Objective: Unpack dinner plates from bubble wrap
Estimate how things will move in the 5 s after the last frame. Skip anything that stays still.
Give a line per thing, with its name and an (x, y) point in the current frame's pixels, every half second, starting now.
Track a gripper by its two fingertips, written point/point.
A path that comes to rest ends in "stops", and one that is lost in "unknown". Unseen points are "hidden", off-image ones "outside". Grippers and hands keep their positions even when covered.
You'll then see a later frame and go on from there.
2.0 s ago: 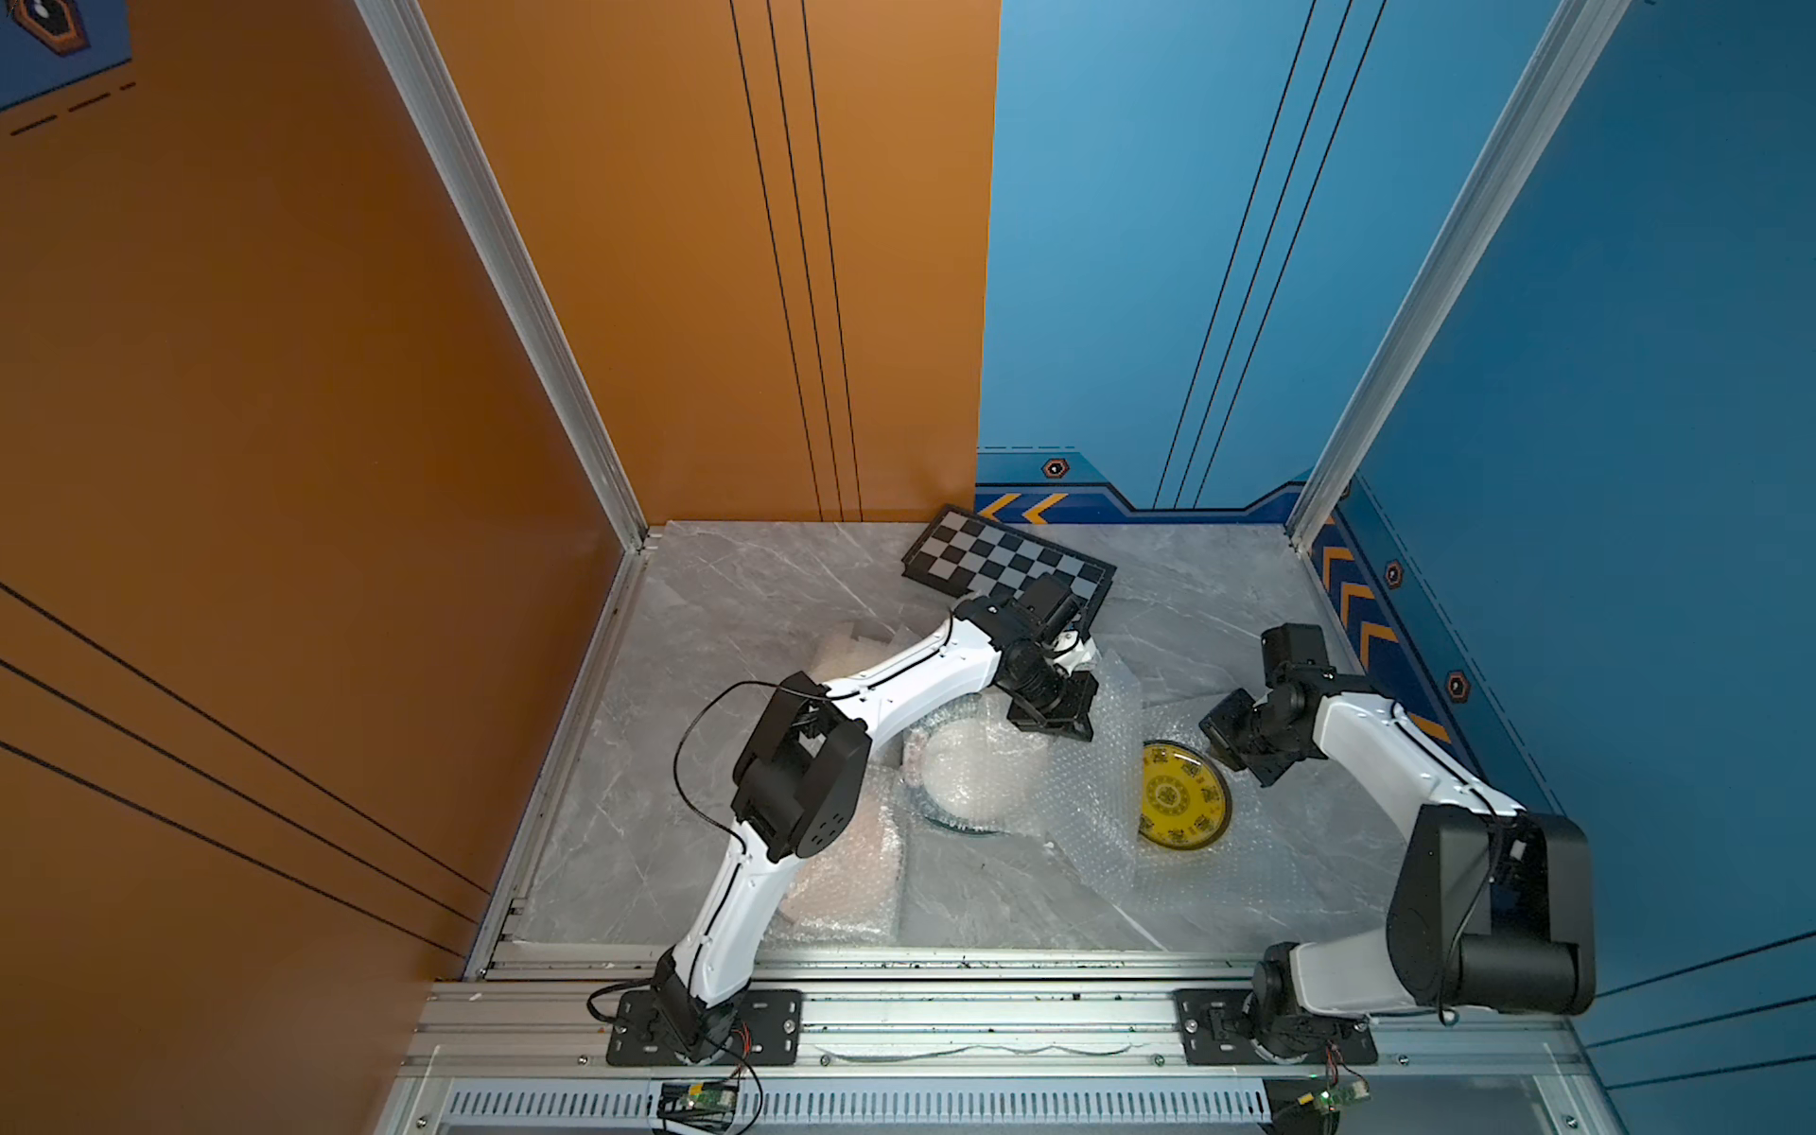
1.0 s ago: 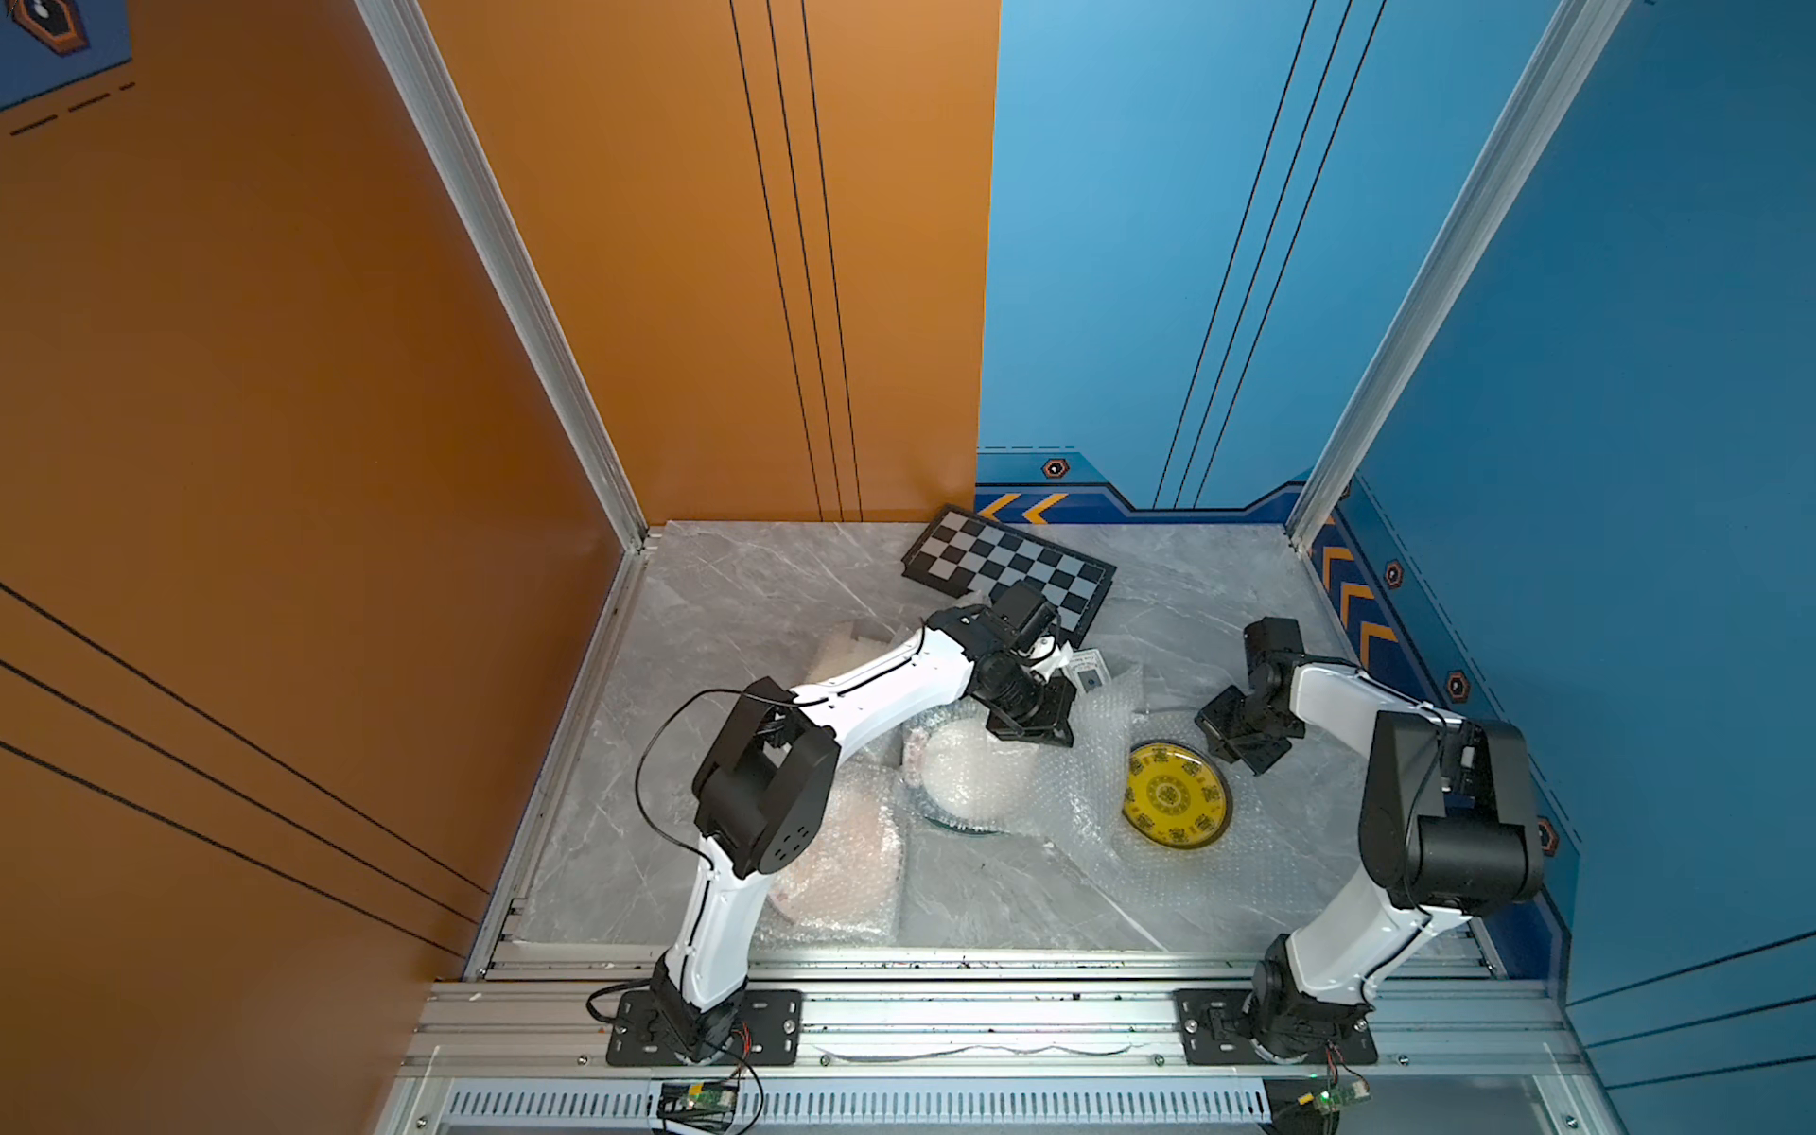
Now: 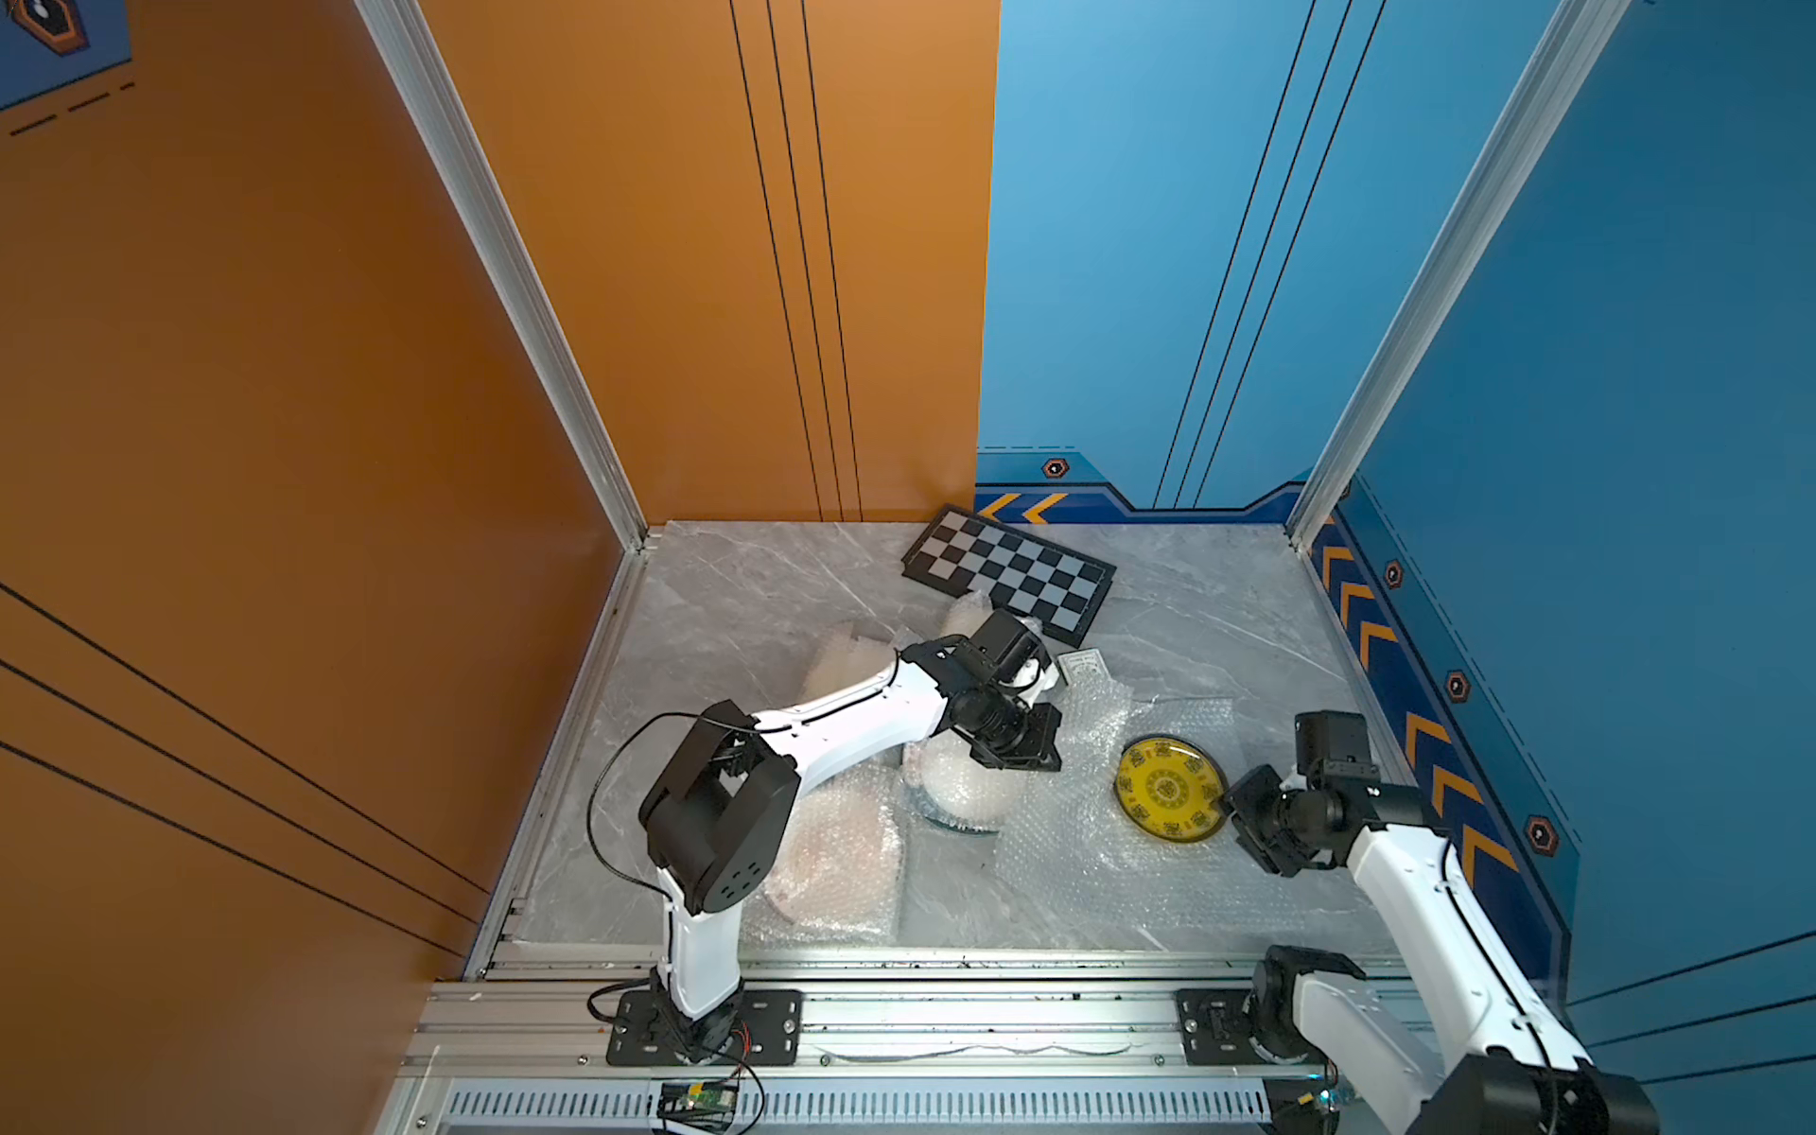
yellow patterned plate: (1169, 786) (1169, 786) (1169, 784) (1174, 776) (1211, 779) (1247, 730) (1281, 668) (1285, 647) (1280, 638) (1267, 636) (1259, 636)
large clear bubble wrap sheet: (1135, 806) (1135, 806) (1135, 806) (1135, 804) (1158, 805) (1192, 805) (1227, 803) (1241, 809) stops
robot's left gripper: (1059, 767)/(1060, 767) (1062, 771)/(1063, 771) (1063, 772)/(1064, 772) (1059, 775)/(1059, 775) (1064, 774)/(1065, 774) (1109, 781)/(1110, 781) (1144, 756)/(1145, 756) (1127, 782)/(1194, 771) (1073, 791)/(1143, 794) (1048, 746)/(1120, 756) (992, 715)/(1064, 719)
robot's right gripper: (1212, 804)/(1237, 838) (1190, 838)/(1207, 864) (1192, 828)/(1203, 845) (1207, 814)/(1209, 816) (1246, 821)/(1248, 824) (1307, 762)/(1308, 765) (1325, 701)/(1326, 704) (1319, 683)/(1320, 686) (1311, 666)/(1311, 669) (1291, 670)/(1291, 672) (1281, 662)/(1285, 674)

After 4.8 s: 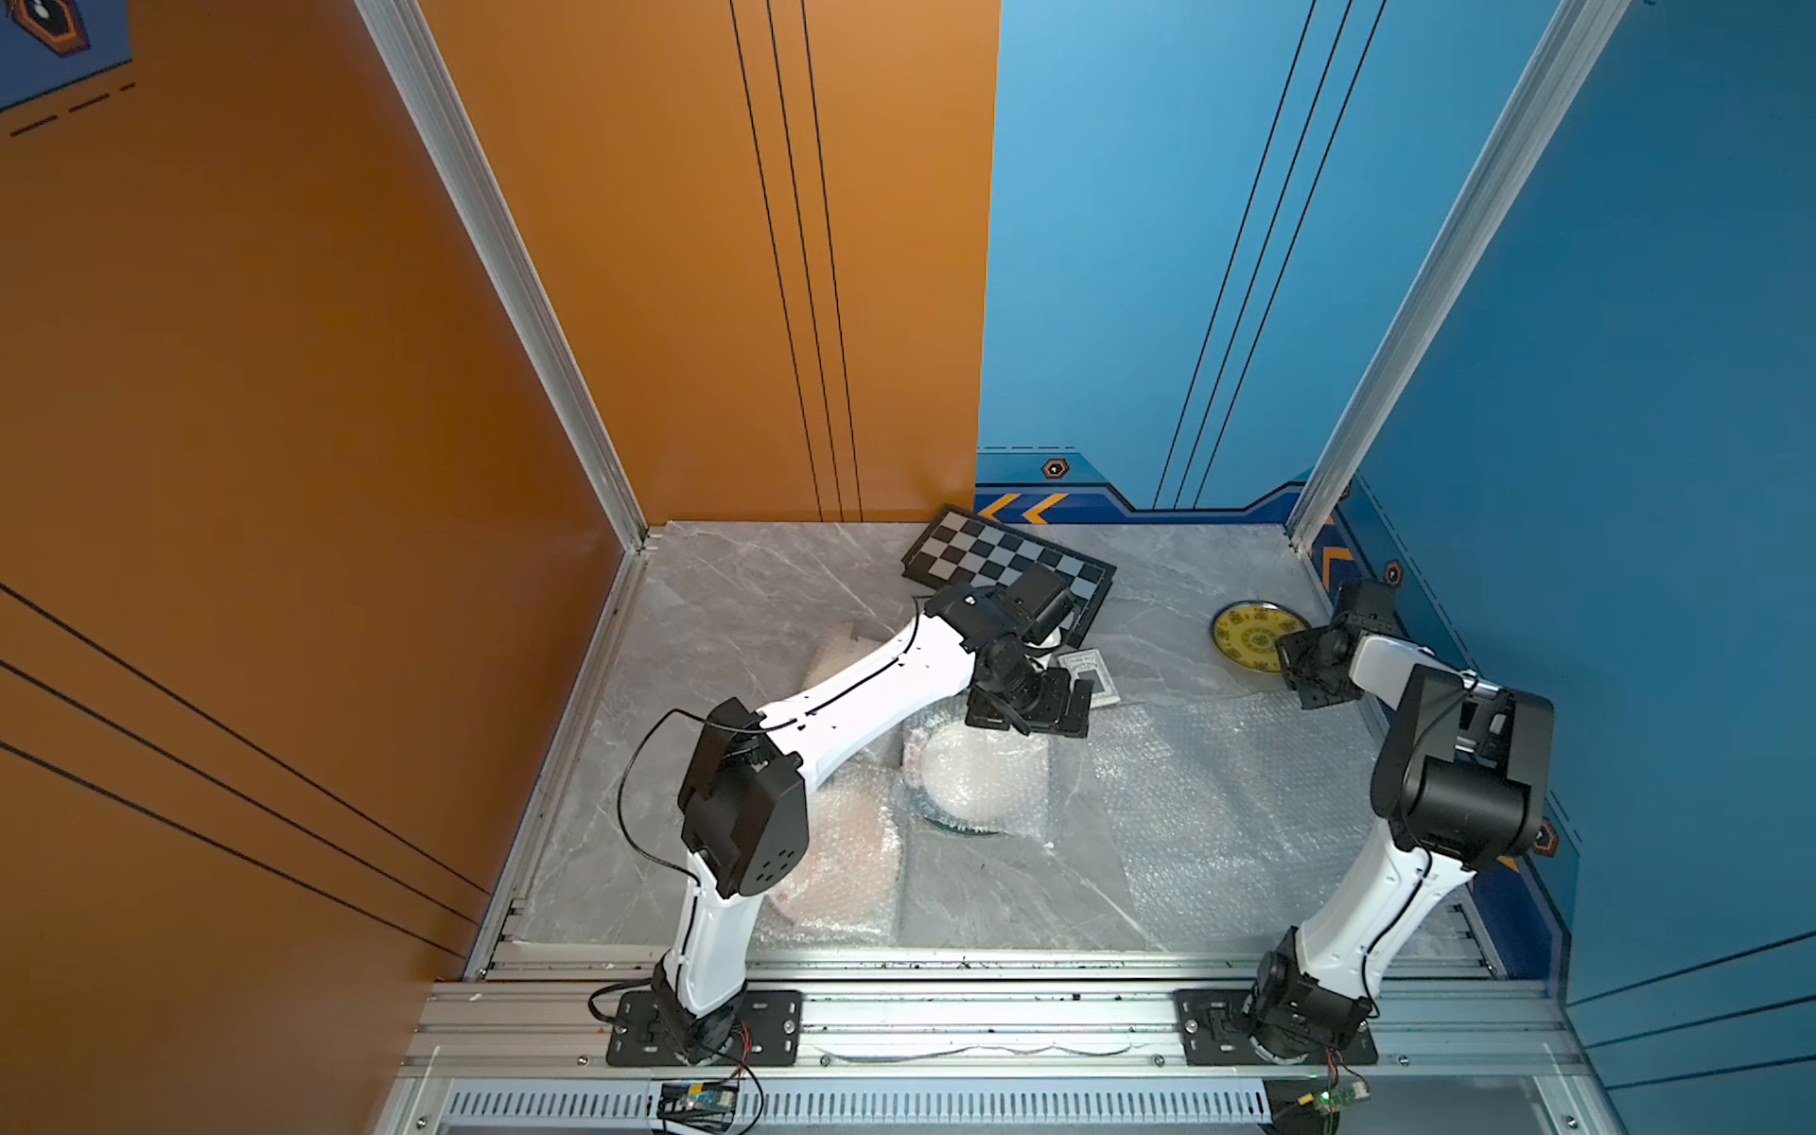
robot's left gripper: (1012, 725)/(1085, 732) (986, 705)/(1059, 707) (875, 721)/(946, 707) (820, 774)/(884, 741) (827, 740)/(879, 710) (888, 745)/(923, 727) (821, 780)/(866, 753) (862, 771)/(903, 748) (918, 762)/(952, 742) (895, 743)/(922, 720) (922, 708)/(948, 689)
robot's right gripper: (1286, 669)/(1287, 672) (1283, 660)/(1290, 683) (1155, 573)/(1193, 606) (972, 748)/(1025, 750) (952, 749)/(1005, 747) (972, 769)/(1023, 760) (956, 778)/(1009, 767) (969, 786)/(1017, 775) (1002, 771)/(1003, 771) (973, 785)/(1014, 774) (987, 798)/(1013, 789)

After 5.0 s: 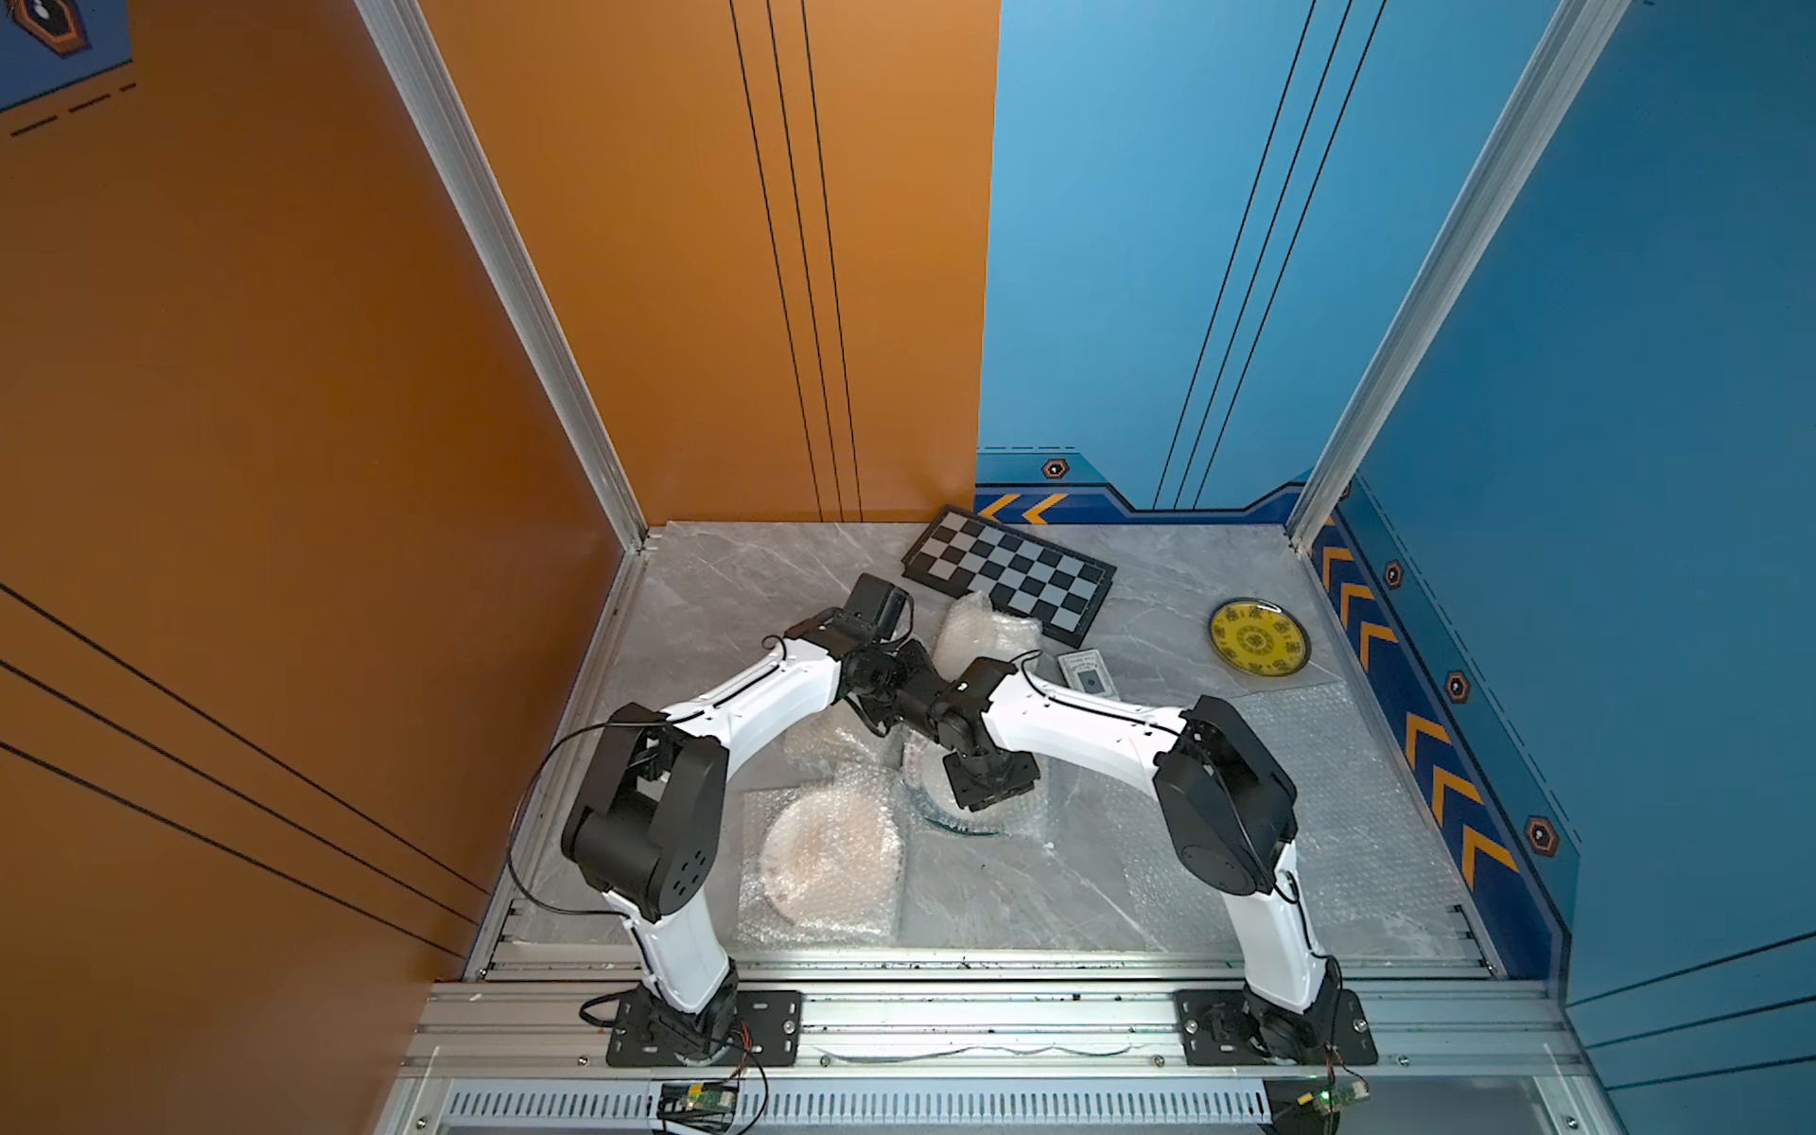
robot's left gripper: (922, 708)/(948, 689) (945, 738)/(968, 725) (954, 744)/(974, 735) (949, 742)/(982, 727) (901, 758)/(937, 733) (924, 766)/(949, 745) (915, 786)/(937, 767) (920, 791)/(936, 776) (928, 788)/(932, 784) (927, 778)/(928, 777) (941, 754)/(942, 753)
robot's right gripper: (987, 798)/(1013, 789) (1035, 773)/(1036, 773) (1073, 764)/(1075, 764) (1032, 762)/(1054, 764) (991, 776)/(1012, 780) (1002, 780)/(1022, 785) (1004, 776)/(1024, 781) (1005, 780)/(1025, 785) stops

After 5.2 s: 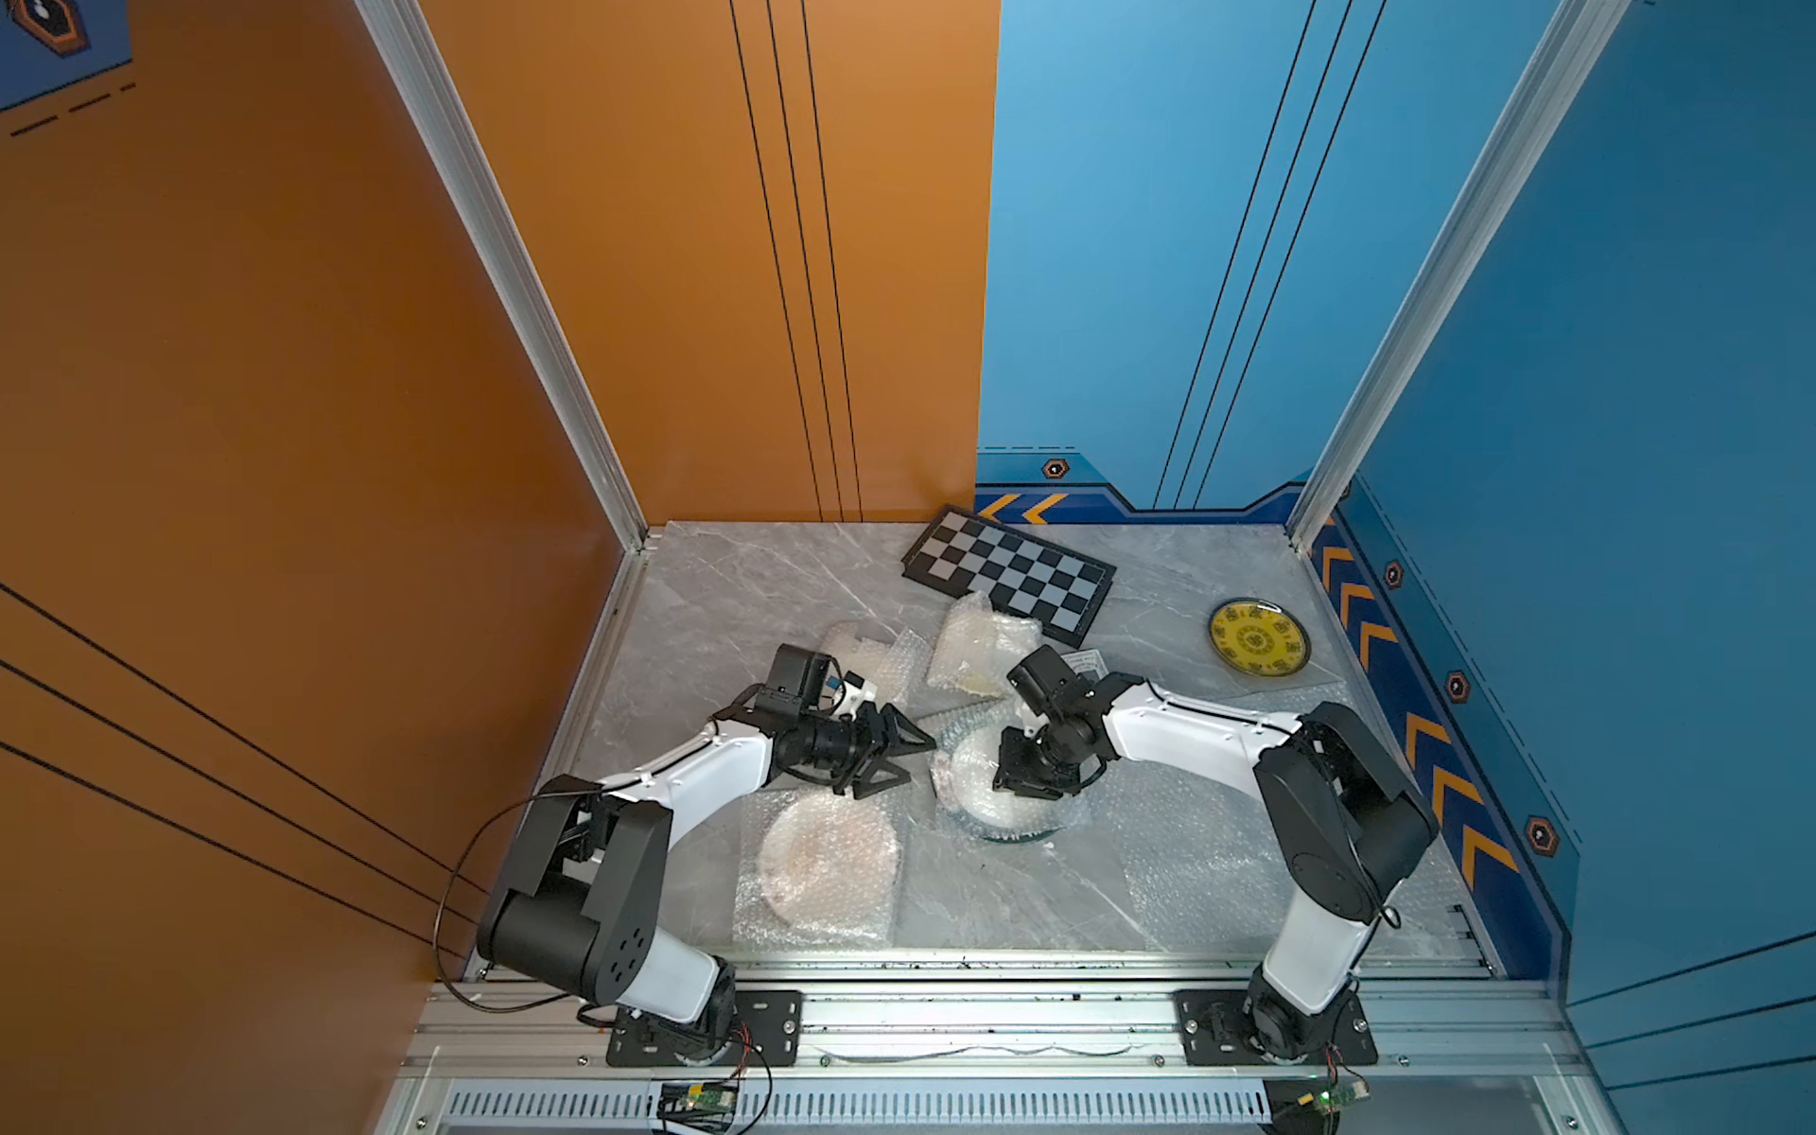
robot's left gripper: (911, 776)/(935, 746) (906, 809)/(934, 782) (936, 810)/(960, 788) (968, 810)/(985, 795) (958, 804)/(969, 792) (949, 800)/(954, 794) (934, 797)/(946, 781) (932, 782)/(951, 760) (951, 774)/(969, 755) (964, 799)/(979, 783) (959, 813)/(971, 800)

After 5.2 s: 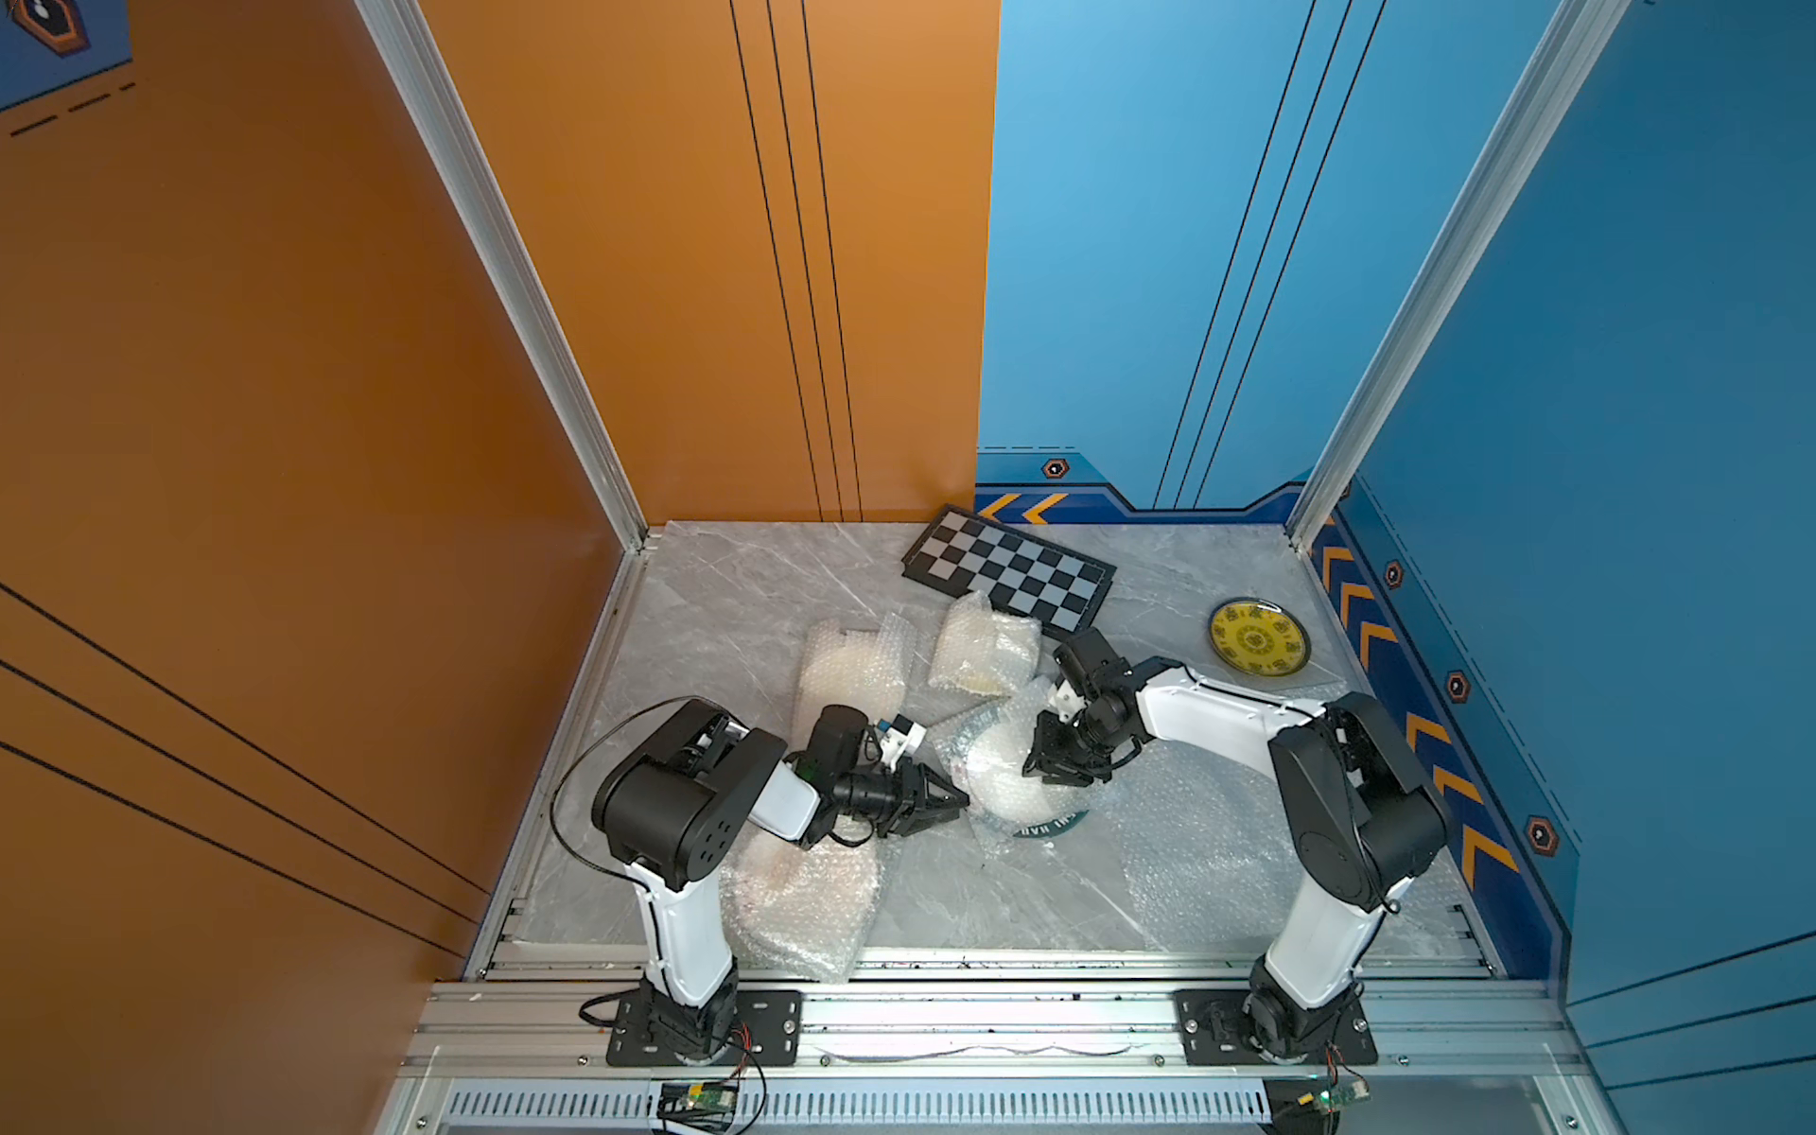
robot's left gripper: (959, 815)/(969, 804) (956, 813)/(959, 810) (952, 805)/(952, 804) (976, 748)/(976, 747) (1008, 720)/(1008, 719) (1029, 718)/(1029, 717) (1025, 728)/(1026, 727) (1014, 764)/(1015, 763) (1009, 779)/(1010, 778) (1003, 790)/(1003, 790) (1030, 701)/(1031, 701)
robot's right gripper: (1024, 774)/(1042, 781) (1024, 774)/(1042, 781) (1022, 776)/(1040, 782) (1010, 781)/(1029, 783) (1040, 732)/(1085, 746) (1055, 748)/(1098, 764) (998, 802)/(1037, 805) (1056, 767)/(1075, 773) (1026, 812)/(1026, 812) (999, 816)/(1000, 817) (998, 816)/(999, 816)

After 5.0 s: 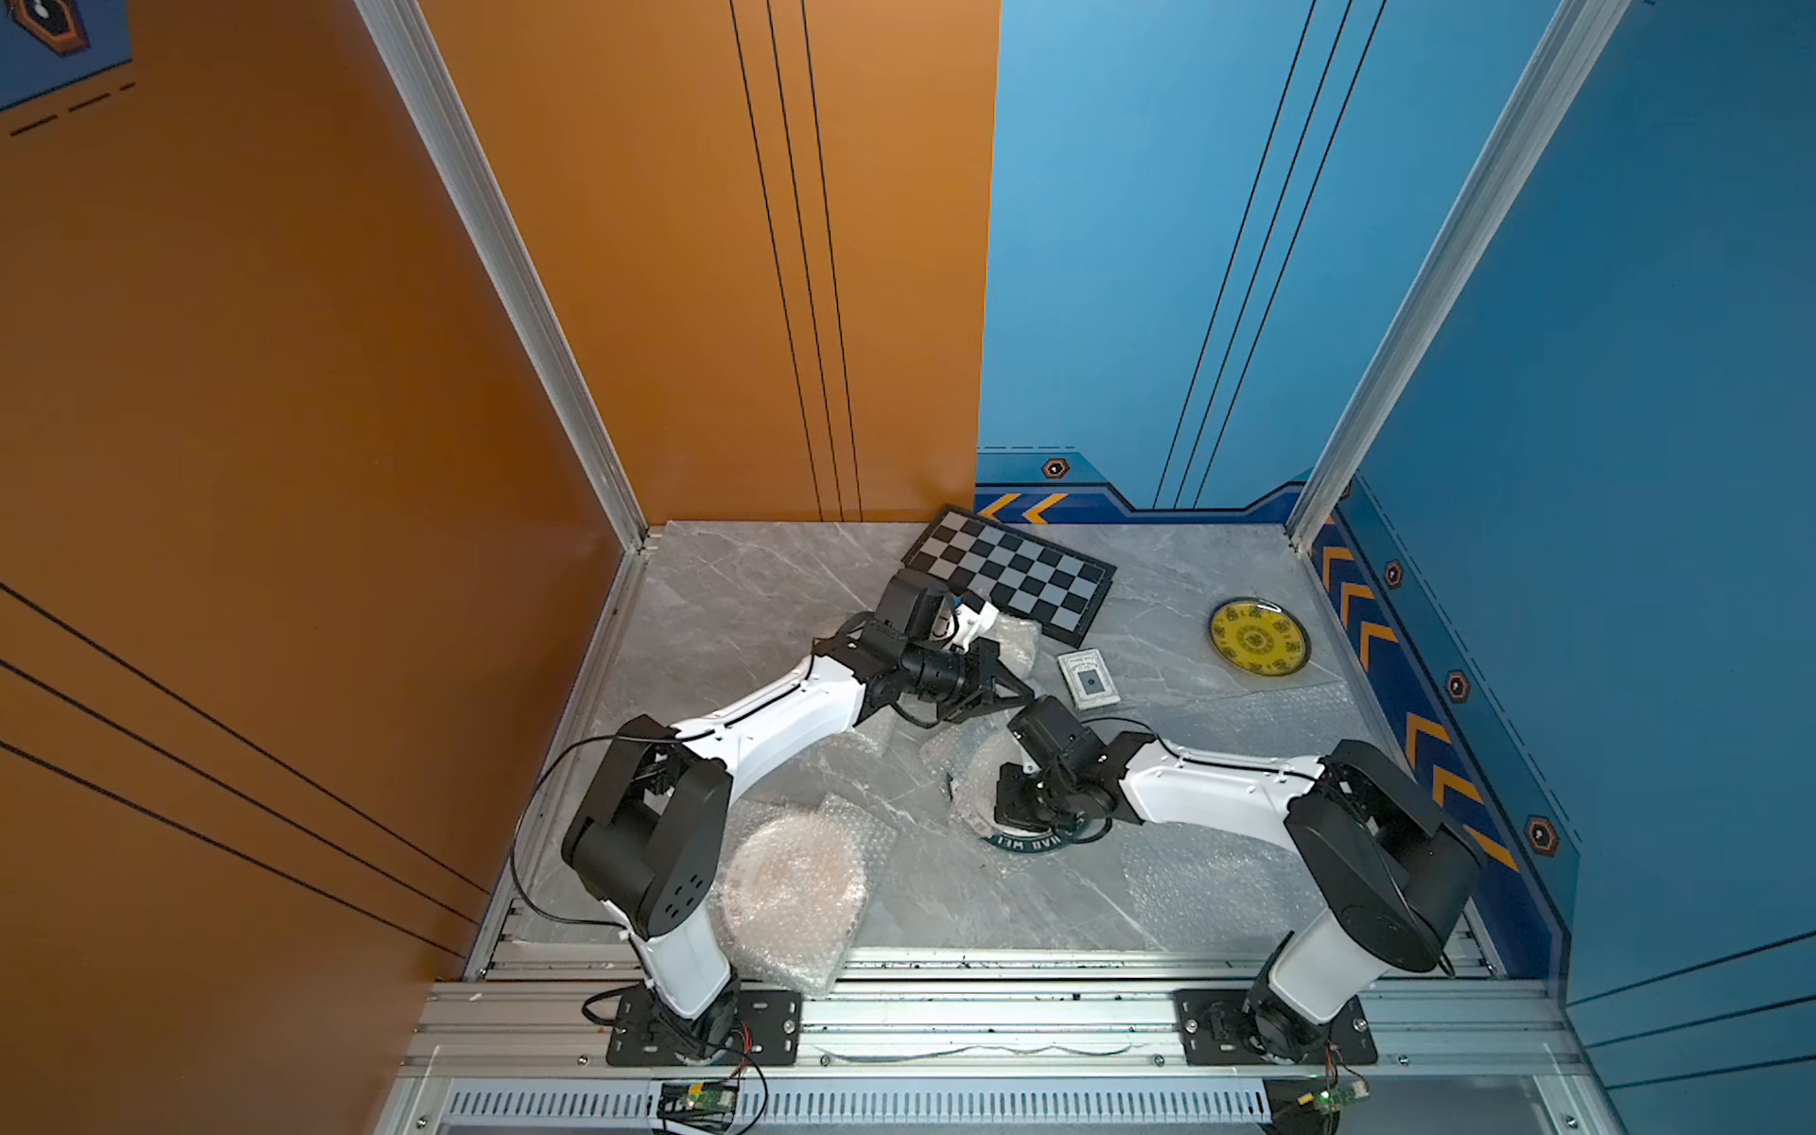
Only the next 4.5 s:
robot's left gripper: (1032, 698)/(1033, 698) (1065, 699)/(1065, 698) (1098, 682)/(1099, 682) (1144, 635)/(1145, 635) (1179, 646)/(1180, 645) (1166, 648)/(1167, 648) (1111, 678)/(1117, 674) (995, 666)/(1046, 638) (939, 746)/(997, 725) (956, 836)/(1022, 828)
robot's right gripper: (998, 816)/(999, 816) (1009, 818)/(1039, 821) (1108, 772)/(1141, 791) (1123, 793)/(1163, 817) (1089, 772)/(1111, 787) (1121, 732)/(1137, 751) (1138, 731)/(1155, 752) (1136, 716)/(1154, 741) (1138, 723)/(1159, 752) (1139, 753)/(1162, 784)

